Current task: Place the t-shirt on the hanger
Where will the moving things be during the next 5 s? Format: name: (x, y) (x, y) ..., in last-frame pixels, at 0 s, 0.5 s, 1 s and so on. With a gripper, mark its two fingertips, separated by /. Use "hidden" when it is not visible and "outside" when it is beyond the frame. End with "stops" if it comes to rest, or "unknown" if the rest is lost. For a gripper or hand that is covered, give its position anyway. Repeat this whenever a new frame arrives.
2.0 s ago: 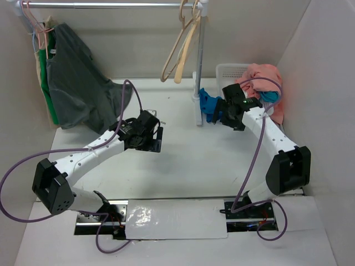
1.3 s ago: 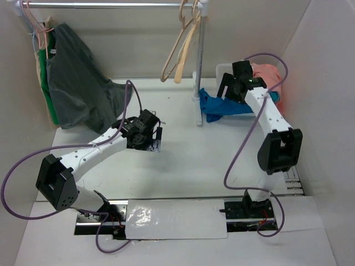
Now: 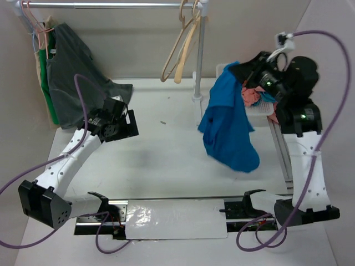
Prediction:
blue t-shirt: (229, 123) (221, 141) (217, 148) (212, 154) (196, 157) (191, 157) (184, 154) (165, 137) (168, 142) (167, 141) (163, 137)
robot's left gripper: (118, 138)/(137, 134) (140, 158)/(156, 158) (178, 165)/(193, 165) (193, 159)/(193, 159) (166, 157)/(166, 157) (162, 161)/(162, 161) (148, 142)/(148, 142) (137, 142)/(137, 142) (132, 160)/(132, 160) (129, 150)/(129, 150) (128, 127)/(128, 127)
robot's right gripper: (230, 66)/(230, 66) (202, 111)/(211, 113) (204, 132)/(215, 135) (211, 128)/(224, 131) (174, 128)/(185, 129) (173, 139)/(181, 139) (177, 127)/(177, 127) (181, 143)/(185, 144) (171, 123)/(185, 125) (173, 123)/(173, 123) (198, 125)/(198, 125)

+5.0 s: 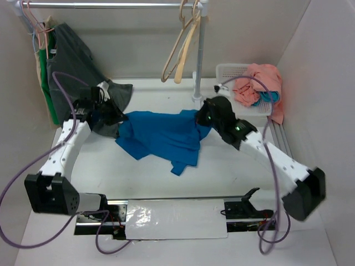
blue t-shirt: (163, 135) (166, 153) (168, 153) (168, 153) (169, 145) (166, 137) (171, 151) (171, 151) (171, 151) (173, 148) (176, 145)
robot's left gripper: (127, 119)/(127, 119) (135, 175)/(135, 175) (135, 162)/(135, 162) (135, 163)/(135, 163) (136, 151)/(136, 151) (138, 119)/(138, 119) (152, 150)/(152, 150) (151, 147)/(151, 147) (151, 147)/(151, 147) (153, 137)/(153, 137) (149, 128)/(151, 127)
robot's right gripper: (195, 115)/(195, 115) (196, 146)/(206, 147) (167, 136)/(180, 135) (168, 130)/(172, 129) (179, 115)/(179, 115) (210, 111)/(210, 111) (202, 136)/(213, 138) (182, 146)/(193, 145) (190, 143)/(190, 143) (198, 116)/(198, 116) (202, 109)/(202, 109)

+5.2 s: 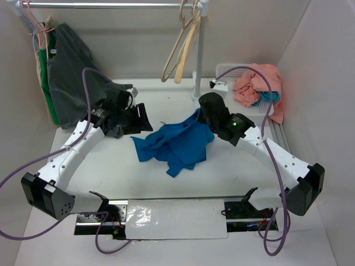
beige plastic hanger: (180, 42) (180, 42) (180, 42) (180, 42) (179, 42) (177, 42) (173, 41) (159, 49) (146, 88) (140, 146) (150, 142)
robot's left gripper: (141, 131)/(152, 129) (143, 46)/(158, 45) (163, 33)/(176, 33) (172, 31)/(184, 32) (173, 35)/(183, 36) (176, 35)/(177, 35) (174, 33)/(175, 34) (159, 38)/(160, 38) (127, 76)/(128, 76) (137, 139)/(137, 139) (144, 134)/(145, 134)

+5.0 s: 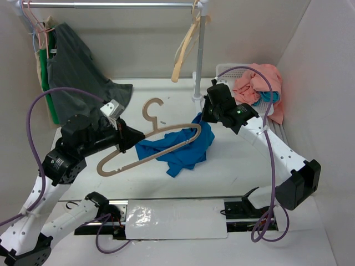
blue t-shirt: (178, 145) (178, 145) (178, 145) (180, 145) (182, 143) (186, 140) (187, 139) (185, 140) stops
beige plastic hanger: (150, 142) (150, 136) (152, 133) (158, 131) (166, 130) (172, 130) (169, 133) (162, 136) (165, 129) (175, 128) (175, 126)
robot's left gripper: (144, 134)/(145, 135) (147, 127)/(147, 127) (146, 125)/(147, 126) (153, 124)/(153, 124) (161, 122)/(161, 123) (169, 123)/(170, 123) (166, 123)/(167, 124) (157, 131)/(157, 131) (158, 121)/(159, 121) (174, 121)/(175, 121) (173, 119)/(174, 119)
robot's right gripper: (203, 116)/(203, 116) (204, 115)/(204, 115) (203, 115)/(203, 115) (199, 114)/(199, 114) (194, 112)/(194, 112) (188, 113)/(188, 113) (184, 109)/(184, 109) (190, 107)/(190, 107) (189, 109)/(189, 109) (185, 115)/(185, 115) (181, 118)/(181, 118)

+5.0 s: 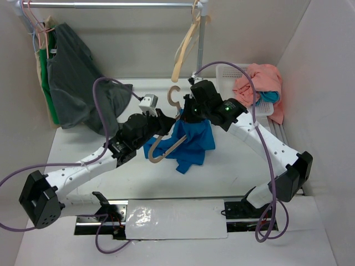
blue t-shirt: (184, 141) (183, 139) (180, 130) (179, 134) (179, 136) (180, 138) (184, 135) (188, 131) (188, 129) (190, 128) (192, 126)
beige plastic hanger: (175, 126) (167, 125) (158, 124) (156, 128) (157, 129) (161, 131) (171, 130) (182, 125) (184, 124) (185, 122) (187, 119)
robot's left gripper: (173, 119)/(174, 119) (164, 121)/(165, 121) (152, 121)/(153, 122) (150, 125)/(151, 126) (151, 126)/(151, 127) (156, 129)/(157, 129) (151, 125)/(164, 137) (144, 121)/(160, 124) (157, 133)/(171, 135) (162, 142)/(173, 141) (168, 144)/(171, 143)
robot's right gripper: (181, 118)/(181, 118) (173, 122)/(182, 120) (177, 105)/(190, 106) (172, 102)/(185, 106) (166, 106)/(176, 111) (172, 108)/(175, 111) (184, 110)/(186, 113) (190, 105)/(192, 108) (192, 103)/(194, 105) stops

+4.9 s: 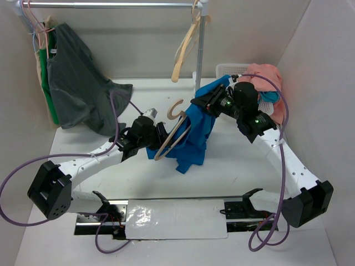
blue t-shirt: (191, 127) (195, 124) (197, 123) (196, 123) (189, 127) (182, 131) (181, 132) (179, 133) (177, 134) (171, 139) (162, 146)
beige plastic hanger: (185, 120) (192, 116) (193, 112) (194, 109) (190, 110) (185, 111) (184, 112) (182, 112) (178, 113) (168, 117) (160, 122)
robot's left gripper: (165, 144)/(173, 142) (168, 146)/(168, 146) (163, 150)/(163, 150) (156, 148)/(156, 148) (155, 133)/(155, 133) (167, 125)/(167, 125) (164, 123)/(168, 124) (161, 122)/(170, 125) (169, 126)/(170, 126) (157, 127)/(158, 128) (152, 131)/(153, 132)
robot's right gripper: (192, 100)/(194, 103) (199, 95)/(201, 98) (203, 93)/(204, 96) (204, 90)/(205, 93) (197, 94)/(198, 97) (194, 96)/(195, 100) (194, 97)/(194, 100) (192, 96)/(193, 99) (193, 96)/(194, 99) (190, 95)/(195, 103) (171, 103)/(176, 106)

